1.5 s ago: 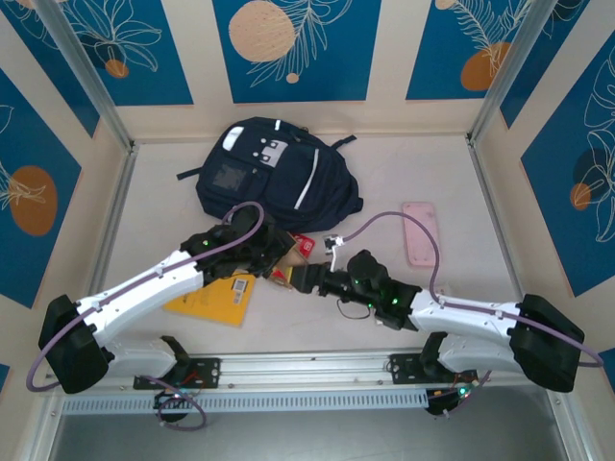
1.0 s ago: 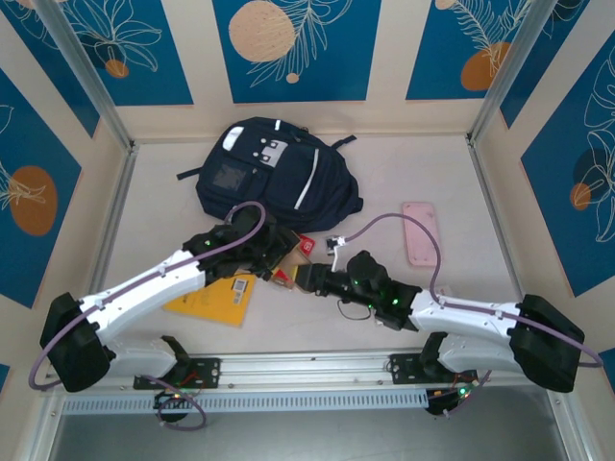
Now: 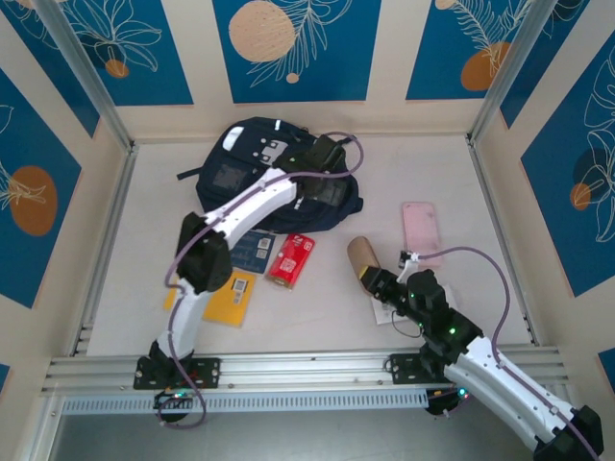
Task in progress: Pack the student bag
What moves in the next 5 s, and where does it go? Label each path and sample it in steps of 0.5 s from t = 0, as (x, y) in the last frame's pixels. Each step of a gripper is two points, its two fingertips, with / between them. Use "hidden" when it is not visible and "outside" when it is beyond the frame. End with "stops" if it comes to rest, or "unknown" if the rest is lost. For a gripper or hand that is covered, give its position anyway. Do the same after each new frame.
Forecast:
navy backpack: (278, 177) (278, 178) (278, 179) (283, 182) (298, 198) (297, 212) (299, 208) (298, 202) (295, 195) (293, 190) (302, 192)
tan case: (367, 266) (369, 265) (371, 265) (372, 260) (368, 242) (342, 223) (312, 211) hidden hidden hidden hidden
robot's left gripper: (303, 184)/(333, 193) (294, 175)/(324, 184) (314, 187)/(318, 188) (311, 175)/(311, 175) (298, 161)/(298, 161) (299, 176)/(299, 176) (298, 165)/(298, 165) (300, 157)/(300, 157) (287, 147)/(287, 147) (274, 132)/(274, 132) (292, 129)/(292, 129)
robot's right gripper: (363, 269)/(370, 273) (368, 269)/(375, 273) (371, 269)/(377, 273) (370, 263)/(376, 267) (369, 248)/(375, 251) (342, 226)/(348, 231) (296, 206)/(302, 212) (250, 204)/(263, 220) (282, 204)/(301, 214) (321, 201)/(341, 211) (340, 207)/(362, 215)

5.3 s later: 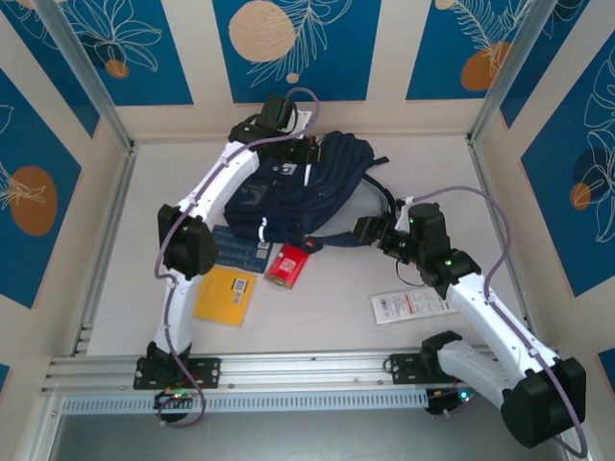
clear and white stationery packet: (414, 303) (414, 303) (414, 303) (396, 299) (369, 292) (368, 293) (370, 295) (371, 299) (372, 303) (366, 295) (330, 259)
robot's left gripper: (316, 155)/(316, 155) (292, 157)/(309, 158) (287, 194)/(309, 195) (301, 266)/(321, 270) (307, 272)/(327, 276) (339, 273)/(356, 279) (349, 284)/(365, 289) (360, 293)/(372, 295) (369, 298)/(371, 298) (365, 289)/(365, 289) (328, 261)/(328, 261)
robot's right gripper: (356, 225)/(379, 235) (382, 244)/(408, 266) (397, 279)/(420, 303) (386, 276)/(408, 297) (354, 268)/(374, 286) (372, 283)/(390, 303) (378, 292)/(392, 311) (384, 301)/(391, 310) (385, 303)/(390, 311) (382, 281)/(392, 294) (380, 250)/(395, 262)

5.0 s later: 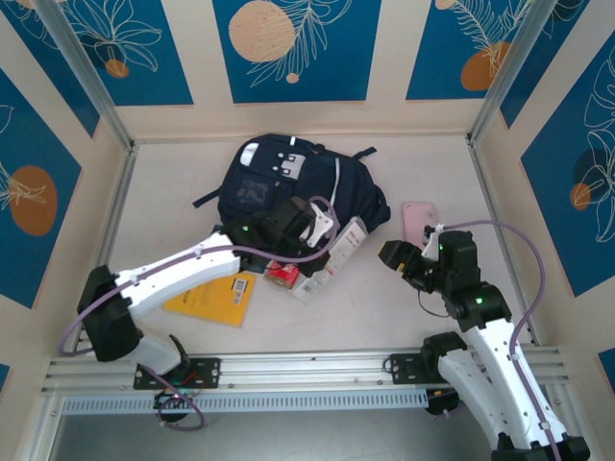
clear and white stationery packet: (330, 259) (313, 236) (299, 233) (306, 250) (310, 256) (322, 257) (357, 263) (383, 275) (381, 286) (379, 282) (385, 265)
robot's left gripper: (327, 260)/(327, 260) (309, 241)/(309, 241) (296, 242)/(296, 242) (305, 258)/(305, 258) (311, 266)/(311, 266) (312, 265)/(311, 276) (300, 229)/(312, 256) (313, 185)/(341, 197) (328, 191)/(345, 191) (341, 199)/(341, 199) (319, 163)/(319, 163)
robot's right gripper: (380, 250)/(395, 261) (375, 235)/(387, 245) (374, 234)/(382, 247) (359, 228)/(361, 246) (337, 240)/(339, 252) (345, 246)/(345, 248) (378, 258)/(379, 259) (391, 268)/(392, 269) (390, 280)/(391, 281) (389, 278)/(390, 279) (397, 258)/(398, 260)

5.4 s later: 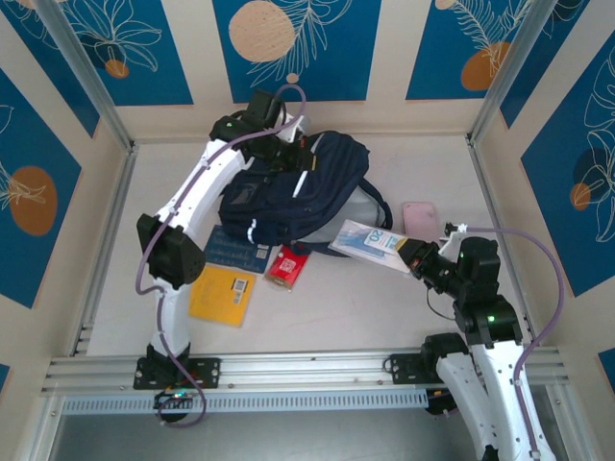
navy backpack: (305, 196) (306, 205) (307, 203) (307, 201) (305, 200) (307, 190) (307, 176) (302, 181) stops
clear and white stationery packet: (380, 248) (376, 233) (346, 217) hidden hidden hidden hidden hidden hidden hidden hidden
red packet: (290, 261) (289, 266) (290, 267) (290, 267) (290, 267) (290, 267) (290, 267) (290, 267) (290, 267) (294, 266) (313, 288)
robot's left gripper: (313, 166)/(313, 166) (319, 174)/(319, 174) (320, 170)/(320, 170) (315, 164)/(315, 164) (309, 160)/(309, 160) (311, 158)/(311, 158) (299, 132)/(307, 127) (282, 182)/(300, 182) (257, 247)/(279, 245) (283, 262)/(303, 262) (313, 283)/(331, 285)
robot's right gripper: (398, 243)/(399, 244) (391, 230)/(392, 230) (361, 213)/(362, 214) (302, 194)/(306, 198) (318, 189)/(334, 204) (359, 211)/(377, 223) (370, 232)/(387, 242) (357, 238)/(375, 244) (325, 260)/(345, 259) (338, 271)/(358, 273) (345, 269)/(363, 273)

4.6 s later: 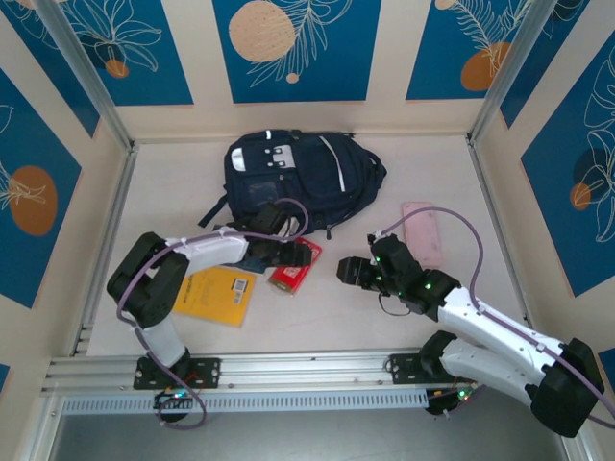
red packet: (295, 266) (318, 293) (318, 295) (318, 296) (319, 297) (319, 297) (319, 294) (312, 279) (298, 260) (285, 251) (285, 252)
robot's left gripper: (288, 262)/(308, 262) (316, 290)/(334, 293) (304, 278)/(324, 282) (303, 285)/(320, 288) (310, 287)/(324, 286) (316, 284)/(326, 282) (324, 292)/(328, 291) (319, 276)/(321, 275) (293, 244)/(293, 243) (286, 243)/(286, 241) (284, 245)/(284, 244)
robot's right gripper: (341, 267)/(360, 270) (345, 269)/(364, 274) (342, 282)/(353, 289) (334, 291)/(339, 295) (333, 291)/(337, 294) (333, 291)/(336, 294) (333, 291)/(336, 293) (343, 267)/(352, 276) (343, 259)/(351, 278) (308, 257)/(314, 271) (296, 256)/(298, 263)

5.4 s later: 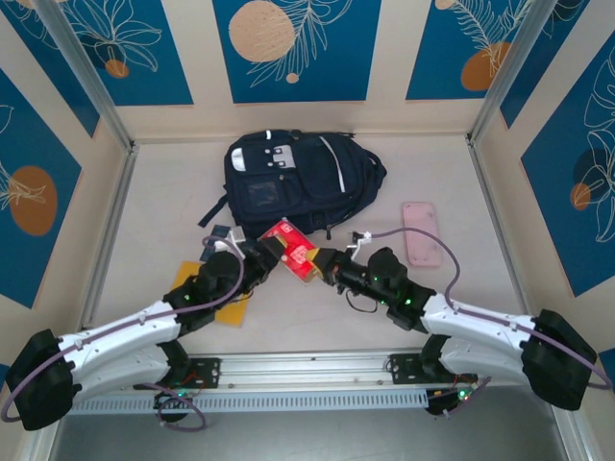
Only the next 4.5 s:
navy backpack: (301, 181) (301, 181) (301, 181) (300, 185) (299, 188) (298, 191) (298, 213) (298, 218) stops
red packet: (293, 250) (352, 261) (369, 270) (372, 270) (375, 270) (379, 270) (384, 261) (389, 264) stops
robot's left gripper: (277, 254)/(285, 242) (245, 235)/(273, 222) (272, 192)/(299, 186) (334, 164)/(351, 160) (346, 181)/(348, 181) (336, 194)/(336, 194) (317, 239)/(321, 241) (321, 221)/(341, 232) (325, 230)/(345, 244) (337, 234)/(337, 234)
robot's right gripper: (308, 254)/(309, 255) (360, 266)/(361, 267) (376, 273)/(377, 274) (381, 273)/(382, 274) (385, 276)/(385, 277) (387, 273)/(388, 274) (392, 267)/(393, 268) (400, 267)/(401, 268) stops

